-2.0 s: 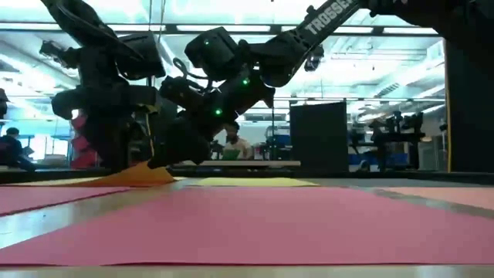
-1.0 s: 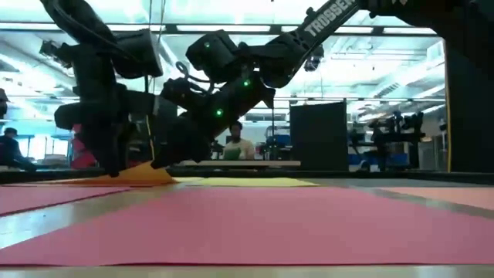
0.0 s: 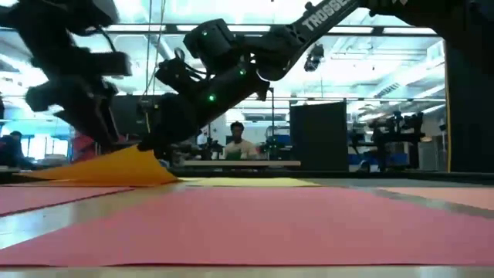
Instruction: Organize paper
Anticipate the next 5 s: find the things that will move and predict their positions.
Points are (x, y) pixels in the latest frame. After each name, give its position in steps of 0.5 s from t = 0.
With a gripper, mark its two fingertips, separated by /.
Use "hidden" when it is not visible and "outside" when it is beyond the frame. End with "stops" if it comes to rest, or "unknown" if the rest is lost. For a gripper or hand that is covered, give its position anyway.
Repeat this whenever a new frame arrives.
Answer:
yellow paper sheet: (114, 169) (116, 168) (122, 162) (124, 158) (125, 146) (145, 129) (170, 131) (185, 183) stops
robot's left gripper: (115, 141)/(108, 146) (102, 143)/(95, 148) (84, 162)/(78, 172) (85, 164)/(84, 171) (99, 144)/(99, 144) (136, 96)/(136, 96) (174, 93)/(174, 93) (183, 99)/(183, 99) (154, 142)/(154, 142) (144, 151)/(139, 148) (150, 179)/(141, 183)
robot's right gripper: (140, 146)/(140, 146) (142, 143)/(142, 143) (143, 131)/(143, 131) (144, 120)/(144, 120) (156, 108)/(156, 108) (194, 65)/(194, 65) (232, 69)/(232, 69) (248, 61)/(248, 61) (245, 97)/(245, 97) (235, 111)/(236, 117) (233, 109)/(235, 116)

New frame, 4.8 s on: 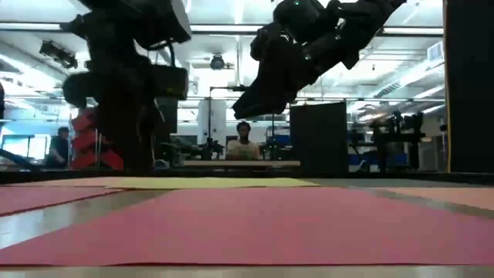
yellow paper sheet: (184, 183) (184, 183) (186, 183) (189, 183) (189, 183) (189, 183) (189, 183) (190, 183) (194, 183) (201, 183) (207, 183)
robot's left gripper: (148, 173)/(138, 174) (149, 189)/(140, 194) (151, 191)/(146, 194) (161, 174)/(158, 174) (126, 161)/(129, 158) (96, 168)/(105, 156) (103, 174)/(120, 161) (113, 189)/(131, 175) (117, 191)/(135, 176) (153, 180)/(168, 163) (164, 164)/(177, 147)
robot's right gripper: (233, 109)/(234, 116) (233, 109)/(235, 116) (235, 112)/(236, 119) (262, 145)/(266, 152) (258, 139)/(261, 149) (245, 127)/(248, 135) (250, 135)/(253, 142) (252, 137)/(255, 143) (251, 136)/(255, 142) (252, 137)/(255, 142) (272, 157)/(277, 160)

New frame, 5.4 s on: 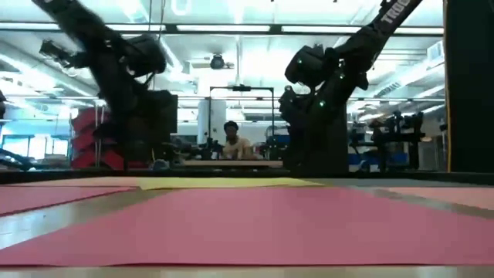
yellow paper sheet: (211, 183) (211, 183) (211, 183) (221, 183) (222, 183) (222, 183) (229, 183) (235, 182) stops
robot's left gripper: (145, 159)/(159, 153) (182, 157)/(186, 159) (188, 175)/(187, 178) (206, 175)/(204, 178) (203, 167)/(201, 168) (194, 171)/(192, 174) (199, 180)/(197, 182) (228, 162)/(227, 164) (183, 160)/(182, 158) (175, 176)/(173, 177) (188, 176)/(186, 178)
robot's right gripper: (284, 164)/(290, 166) (292, 169)/(298, 169) (292, 168)/(298, 169) (291, 167)/(297, 169) (290, 166)/(296, 168) (289, 166)/(296, 168) (287, 165)/(294, 167) (287, 165)/(293, 167) (297, 171)/(303, 173) (307, 175)/(315, 177) (310, 177)/(317, 178)

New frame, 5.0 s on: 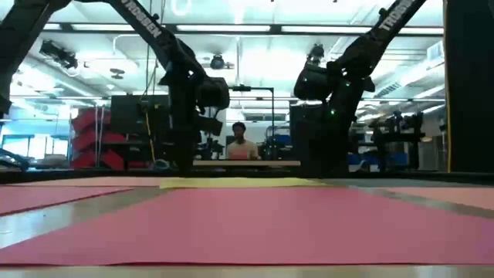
yellow paper sheet: (235, 182) (241, 182) (247, 182) (247, 182) (251, 182) (249, 182) (243, 182) (247, 182) (254, 182) stops
robot's left gripper: (188, 176)/(186, 178) (204, 177)/(202, 179) (204, 171)/(202, 171) (175, 178)/(174, 177) (195, 183)/(194, 183) (176, 185)/(175, 185) (174, 171)/(173, 171) (187, 183)/(186, 184) (209, 179)/(208, 180) (210, 168)/(209, 169) (190, 162)/(189, 161)

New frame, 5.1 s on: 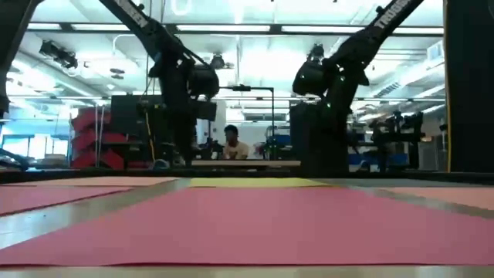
robot's left gripper: (188, 163)/(188, 162) (186, 166)/(186, 165) (186, 165)/(186, 165) (183, 177)/(183, 177) (188, 181)/(187, 182) (196, 183)/(195, 183) (209, 179)/(208, 179) (203, 179)/(203, 180) (204, 175)/(204, 176) (209, 165)/(209, 166) (216, 168)/(216, 168)
robot's right gripper: (309, 167)/(315, 168) (309, 155)/(311, 155) (313, 176)/(313, 176) (312, 182)/(312, 182) (310, 182)/(310, 182) (303, 181)/(303, 181) (301, 180)/(301, 180) (305, 181)/(305, 181) (307, 181)/(307, 181) (300, 172)/(300, 172) (283, 173)/(283, 173)

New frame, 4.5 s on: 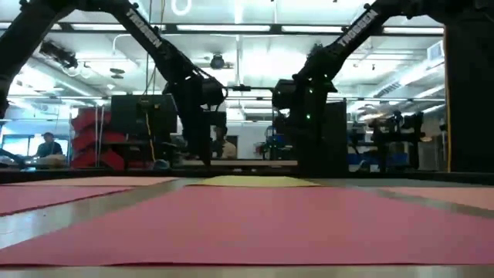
robot's left gripper: (209, 165)/(209, 166) (216, 168)/(216, 168) (218, 177)/(218, 177) (214, 176)/(214, 176) (207, 168)/(207, 168) (185, 176)/(185, 176) (184, 183)/(184, 183) (189, 184)/(189, 184) (196, 183)/(196, 183) stops
robot's right gripper: (300, 172)/(300, 172) (283, 173)/(283, 173) (286, 180)/(286, 180) (286, 179)/(286, 179) (286, 179)/(286, 179) (290, 150)/(290, 150) (319, 177)/(319, 177) (321, 183)/(321, 183) (313, 181)/(313, 181) stops

